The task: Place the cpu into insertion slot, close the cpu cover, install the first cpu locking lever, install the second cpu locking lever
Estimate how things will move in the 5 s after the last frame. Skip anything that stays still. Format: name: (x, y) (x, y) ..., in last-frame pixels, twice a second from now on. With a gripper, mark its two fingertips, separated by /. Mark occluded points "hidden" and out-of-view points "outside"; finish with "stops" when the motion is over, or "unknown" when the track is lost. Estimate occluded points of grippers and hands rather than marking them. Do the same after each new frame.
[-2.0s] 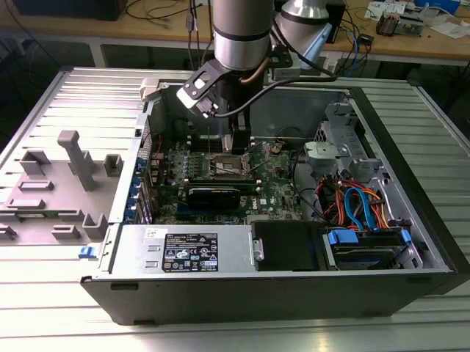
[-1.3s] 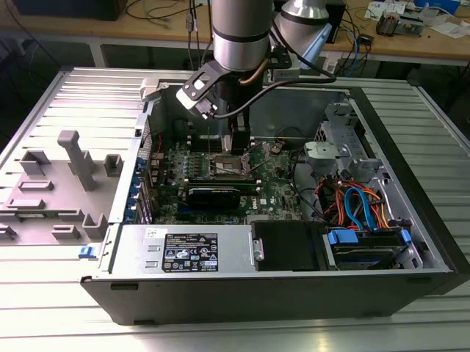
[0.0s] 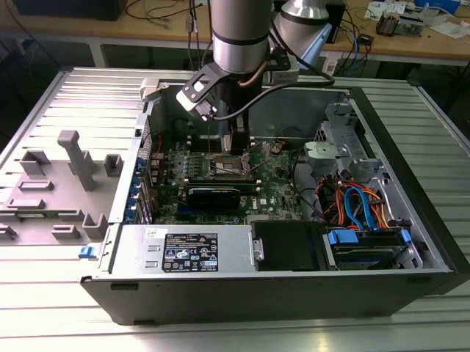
silver CPU chip: (233, 144) (232, 146) (232, 149) (230, 152) (230, 155) (229, 157) stops
gripper: (234, 153)/(233, 136) (234, 156)/(233, 139) (233, 159)/(232, 142) (232, 161)/(231, 145) (230, 164)/(230, 148) (229, 165)/(229, 149) stops

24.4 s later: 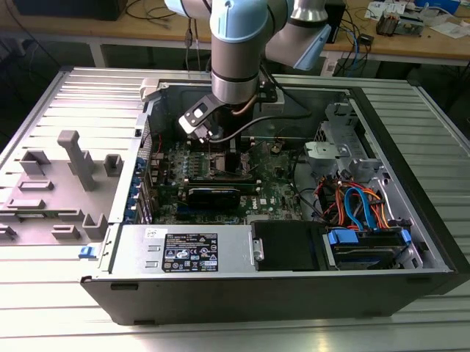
gripper: (229, 171)/(228, 153) (228, 165)/(228, 156) (228, 161)/(228, 160) stops

